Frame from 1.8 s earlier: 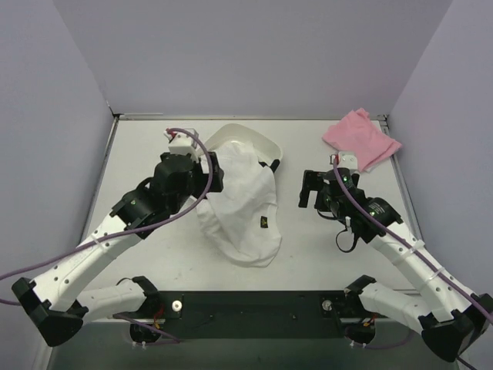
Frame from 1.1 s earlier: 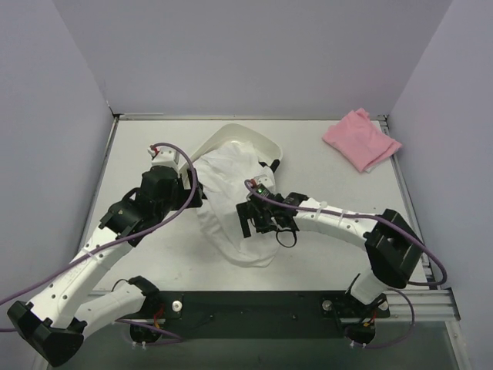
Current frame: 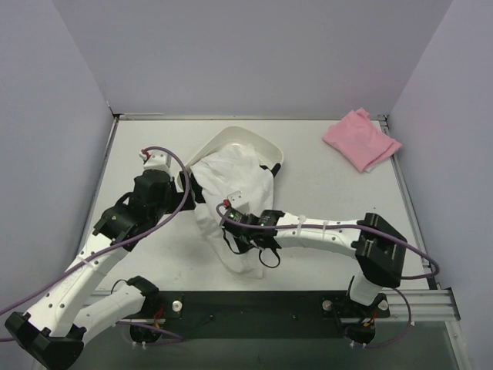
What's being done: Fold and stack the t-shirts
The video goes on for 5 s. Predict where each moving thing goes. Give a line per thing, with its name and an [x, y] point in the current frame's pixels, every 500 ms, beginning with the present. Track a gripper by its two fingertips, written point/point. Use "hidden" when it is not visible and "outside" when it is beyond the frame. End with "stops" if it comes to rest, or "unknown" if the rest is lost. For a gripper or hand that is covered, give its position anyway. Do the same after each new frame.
white t-shirt with daisy print: [235, 206] [272, 150] [341, 165] [333, 181] [323, 197] [316, 206] [310, 209] [304, 212] [267, 208] [210, 212] [227, 246]
white plastic basket: [233, 174] [233, 175] [233, 175] [226, 170] [218, 165] [191, 156] [147, 145] [135, 140] stops
black t-shirt: [233, 184] [233, 186] [233, 186] [226, 180] [219, 174] [193, 166] [151, 154] [140, 149] stops
robot's left gripper: [165, 196]/[193, 193] [175, 196]/[202, 195] [216, 188]/[240, 192] [237, 195]/[259, 203] [239, 195]/[258, 204] [218, 178]/[221, 179] [177, 157]/[179, 157] [164, 150]/[184, 151] [149, 132]/[174, 127] [162, 161]/[190, 158] [186, 190]/[213, 193]
robot's right gripper: [241, 241]/[244, 240] [302, 114]/[307, 114] [357, 126]/[362, 126] [333, 155]/[337, 155] [331, 160]/[336, 159] [322, 166]/[326, 166] [311, 173]/[315, 173] [305, 179]/[309, 179] [265, 142]/[269, 141] [241, 226]/[244, 223] [273, 229]/[304, 222]

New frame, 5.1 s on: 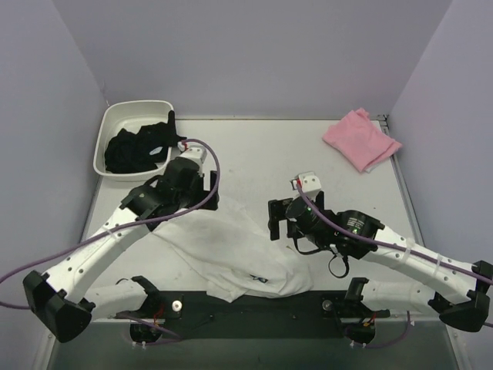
white t-shirt with daisy print: [229, 248] [229, 248] [229, 248] [227, 245] [226, 245] [226, 245] [225, 244] [210, 231] [194, 237] [186, 254] [186, 254]
robot's left gripper: [191, 194]/[218, 198] [184, 199]/[210, 201] [170, 205]/[193, 201] [153, 220]/[173, 210] [168, 223]/[186, 215] [184, 212]/[202, 205] [190, 220]/[190, 220] [174, 153]/[174, 153] [139, 229]/[149, 224] [145, 225]/[170, 213] [147, 216]/[172, 205]
robot's right gripper: [268, 224]/[300, 218] [259, 233]/[288, 226] [261, 235]/[290, 228] [262, 242]/[290, 234] [261, 243]/[288, 235] [262, 245]/[289, 237] [262, 245]/[289, 238] [266, 246]/[294, 239] [267, 247]/[295, 240] [237, 226]/[264, 217] [197, 223]/[221, 213]

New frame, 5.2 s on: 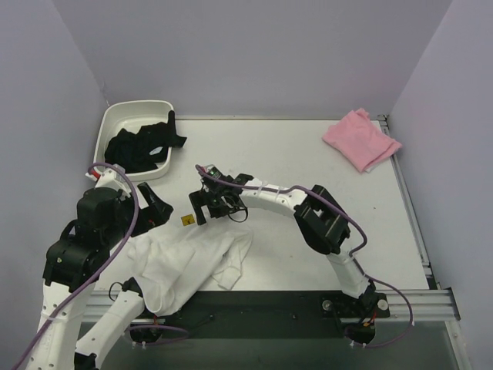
white t-shirt with daisy print: [186, 254] [186, 254] [190, 250] [232, 229] [270, 216] [276, 215] stops
robot's left gripper: [147, 216]/[172, 206] [146, 217]/[171, 208] [145, 219]/[171, 210] [151, 222]/[176, 214] [164, 220]/[188, 212] [168, 219]/[191, 211] stops
robot's right gripper: [199, 223]/[222, 214] [204, 222]/[225, 213] [215, 215]/[217, 214] [288, 191]/[290, 191] [319, 213]/[344, 217] [286, 204]/[315, 205] [287, 208]/[305, 210] [291, 206]/[305, 207] [293, 208]/[300, 208] stops

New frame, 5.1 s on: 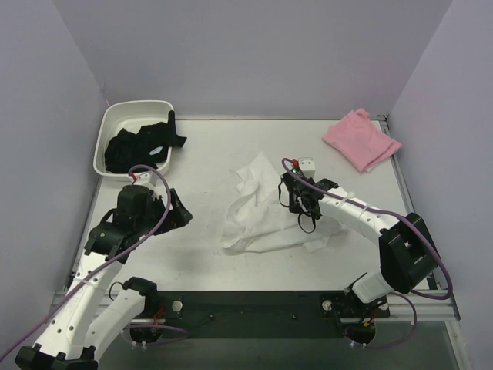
white t-shirt with daisy print: [276, 215] [276, 215] [276, 215] [275, 213] [287, 212] [301, 213] [314, 217] [315, 218] [316, 219] [314, 220] [309, 215]
robot's left gripper: [168, 222]/[191, 215] [168, 222]/[191, 215] [168, 223]/[191, 216] [169, 216]/[192, 209] [193, 187]/[216, 181] [245, 194]/[268, 194] [256, 185]/[279, 185] [256, 168]/[277, 168] [263, 178]/[285, 180] [271, 187]/[271, 187] [267, 165]/[267, 165]
robot's right gripper: [296, 208]/[299, 208] [294, 206]/[297, 206] [293, 206]/[294, 205] [286, 186]/[288, 186] [340, 175]/[343, 175] [384, 200]/[386, 201] [404, 201]/[407, 202] [406, 202]/[408, 203] [402, 202]/[405, 203] [398, 203]/[400, 204] [388, 199]/[390, 199]

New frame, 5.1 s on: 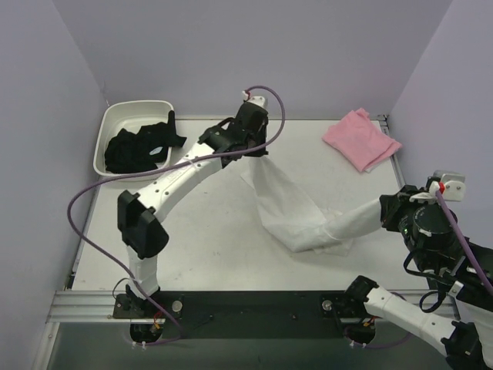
white t-shirt with daisy print: [307, 214] [301, 195] [260, 200] [262, 224] [266, 248] [253, 263] [254, 228] [251, 193] [241, 185] [228, 186] [238, 257]
robot's left gripper: [263, 149]/[263, 149] [207, 122]/[207, 122] [96, 116]/[96, 116] [91, 129]/[91, 129] outside [151, 117]/[151, 117] [181, 129]/[181, 129] [173, 96]/[173, 96] [159, 63]/[159, 63] [21, 89]/[21, 89] [65, 62]/[65, 62]
robot's right gripper: [382, 195]/[384, 195] [401, 166]/[404, 166] [470, 153]/[472, 152] [463, 154]/[464, 151] outside [388, 125]/[391, 124] [328, 126]/[330, 127] [322, 91]/[323, 92] [321, 67]/[323, 67] [474, 136]/[478, 132] [454, 74]/[458, 72]

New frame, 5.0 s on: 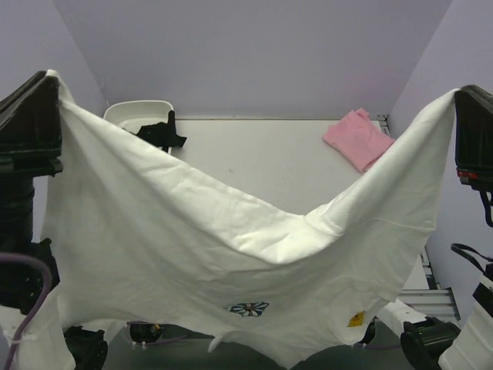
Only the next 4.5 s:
white t-shirt with daisy print: [237, 257] [263, 238] [262, 216] [257, 210] [250, 204] [248, 208] stops
robot's left gripper: [53, 66]/[53, 66] [202, 127]/[202, 127] [196, 134]/[196, 134] [179, 129]/[179, 129] [174, 112]/[175, 111] [161, 124]/[180, 109] [177, 122]/[200, 111] [184, 146]/[204, 137] [165, 152]/[184, 143] [163, 156]/[181, 145]
robot's right gripper: [463, 80]/[467, 78] [331, 99]/[333, 100] [317, 106]/[318, 107] [304, 99]/[305, 99] [306, 93]/[308, 93] [293, 98]/[317, 104] [246, 149]/[270, 149] [252, 165]/[276, 164] [251, 167]/[275, 166] [245, 170]/[270, 168]

